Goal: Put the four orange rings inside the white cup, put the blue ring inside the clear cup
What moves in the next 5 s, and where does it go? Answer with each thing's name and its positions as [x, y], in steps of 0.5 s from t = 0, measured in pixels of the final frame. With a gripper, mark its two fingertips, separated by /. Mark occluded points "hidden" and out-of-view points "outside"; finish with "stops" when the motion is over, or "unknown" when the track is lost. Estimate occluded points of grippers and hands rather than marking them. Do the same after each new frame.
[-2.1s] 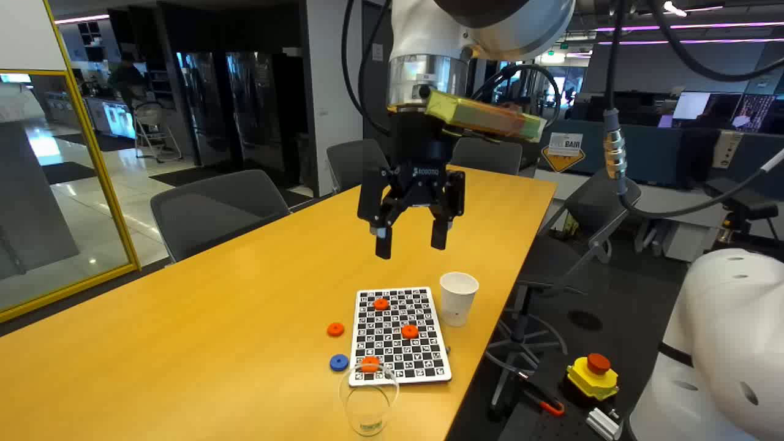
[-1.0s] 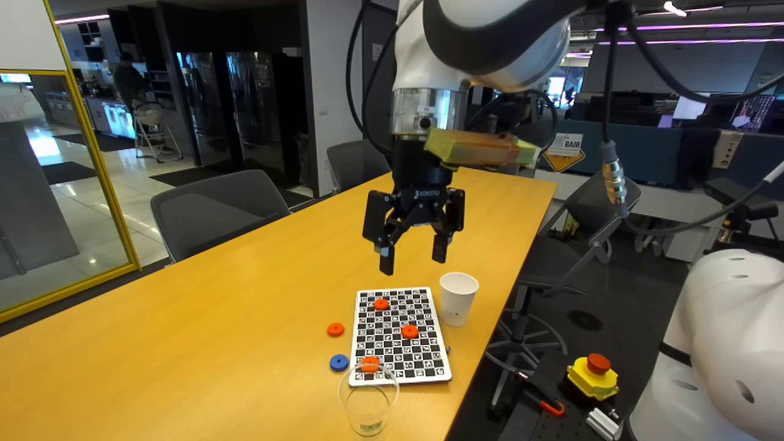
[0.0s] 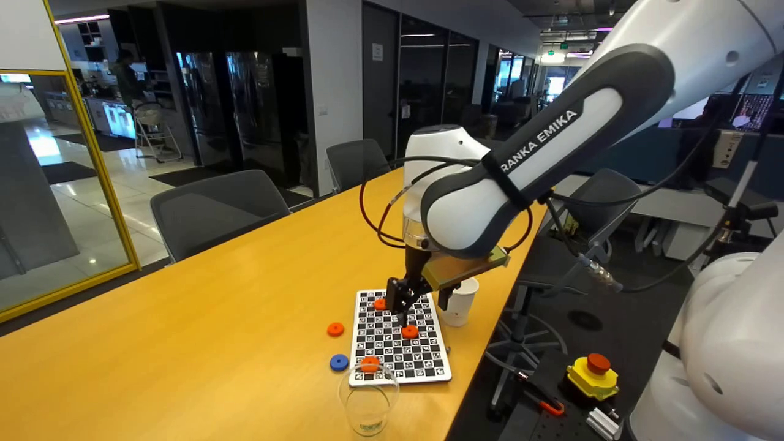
orange ring: [409, 331] [409, 331] [409, 331] [409, 331] [409, 331] [408, 331] [406, 314] [414, 286] [435, 284] [456, 283] hidden
gripper: [440, 307]/[404, 324] [436, 318]/[401, 333] [431, 315]/[397, 330] [429, 322]/[396, 337] [427, 324]/[397, 337] [417, 329]/[402, 335] [409, 317]/[393, 321] [426, 275]/[409, 277] [461, 271]/[444, 272] [474, 279]/[457, 280] [470, 279]/[454, 280]

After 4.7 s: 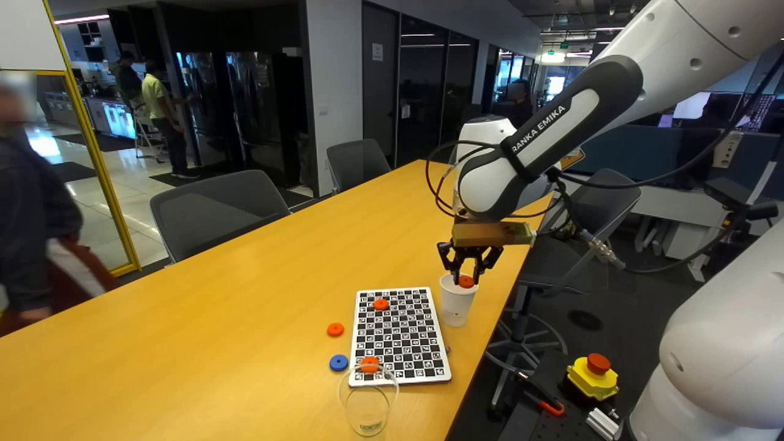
gripper: [474, 281]/[457, 282] [467, 277]/[451, 278] [475, 274]/[443, 275] [457, 264]/[421, 265] [423, 269]/[386, 275] [410, 285]/[376, 293] [401, 293]/[370, 302] [396, 295]/[365, 305] [396, 298]/[368, 306] [391, 304]/[377, 308] [394, 302]/[380, 306]

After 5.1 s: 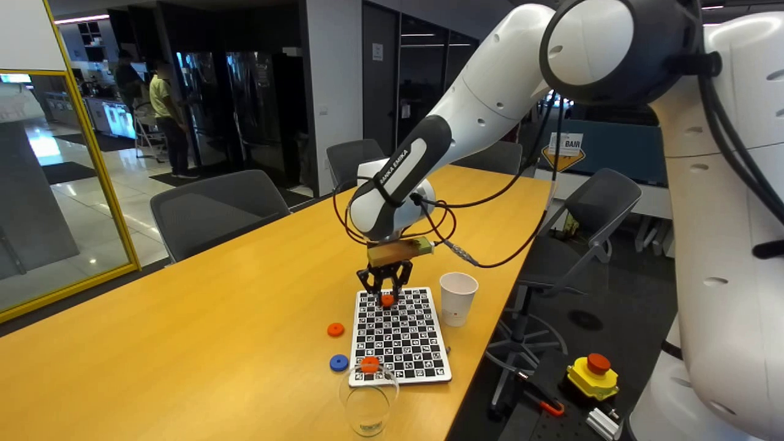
orange ring: [387, 300] [414, 284] [439, 273] [454, 274] [454, 278] [454, 281] hidden hidden hidden hidden hidden
gripper: [395, 300]/[381, 304] [422, 284]/[407, 288] [450, 273]/[433, 276] [466, 275]/[449, 277] [466, 283]/[450, 285] [463, 280]/[447, 282] [471, 277]/[442, 279] [451, 270]/[415, 276] [409, 293]/[372, 305] [381, 311]/[346, 326] [362, 313]/[330, 330]

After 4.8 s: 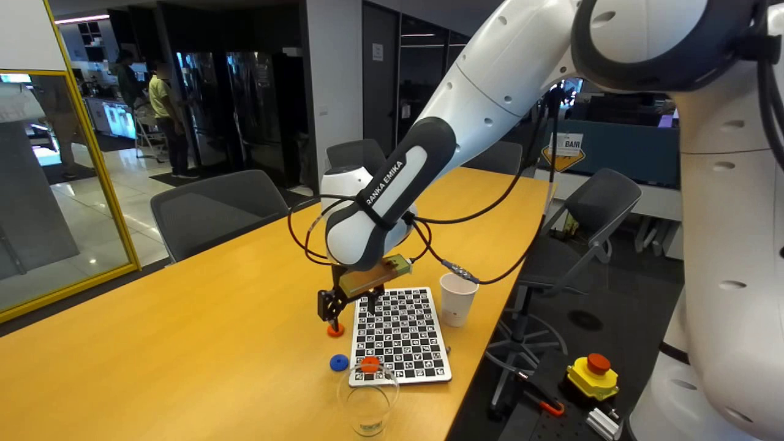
orange ring: [336, 330] [336, 330] [336, 330] [336, 330] [335, 330] [350, 314] [372, 292] [403, 281] [436, 272] [454, 277] [459, 281]
gripper: [370, 313]/[337, 329] [351, 315]/[321, 333] [348, 319]/[318, 336] [349, 320]/[319, 338] [342, 325]/[327, 334] [343, 323]/[329, 331] [375, 290]/[362, 296] [415, 276]/[401, 281] [442, 270]/[427, 274] [461, 275]/[446, 278] [466, 278]/[451, 281]

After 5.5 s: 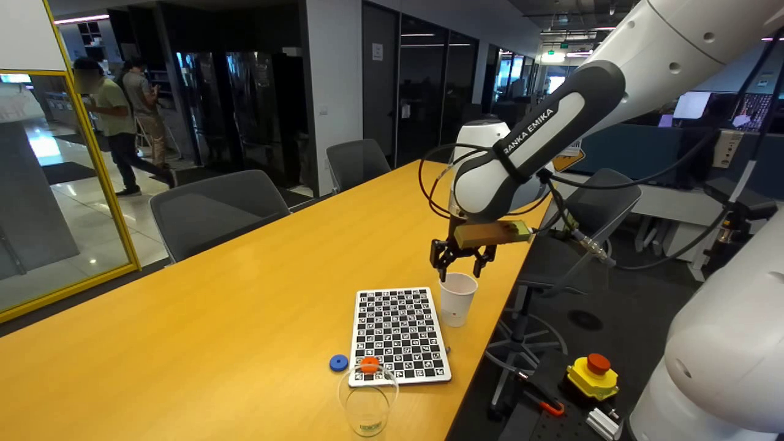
orange ring: [370, 364] [370, 364] [370, 364] [370, 364] [370, 364] [370, 364] [370, 364] [373, 360] [377, 349] [399, 300] [428, 274]
gripper: [474, 275]/[444, 280] [460, 285]/[426, 295] [434, 315]/[397, 330] [418, 337]/[381, 354] [402, 351]/[365, 370] [391, 358]/[355, 377] [392, 356]/[356, 375] [384, 359]/[367, 368] [387, 349]/[370, 356] [407, 299]/[391, 304] [436, 277]/[420, 279]

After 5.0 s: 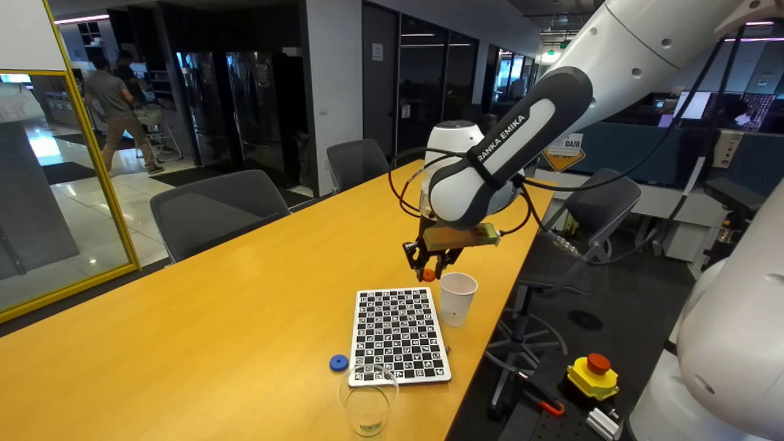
orange ring: [428, 274] [444, 276] [458, 277] hidden hidden hidden hidden hidden hidden hidden hidden
gripper: [436, 277]/[420, 279] [456, 275]/[440, 277] [467, 278]/[451, 280] [473, 274]/[439, 280] [440, 282]/[405, 296] [401, 305]/[370, 329] [367, 331]/[339, 362] [352, 347]/[328, 381] stops

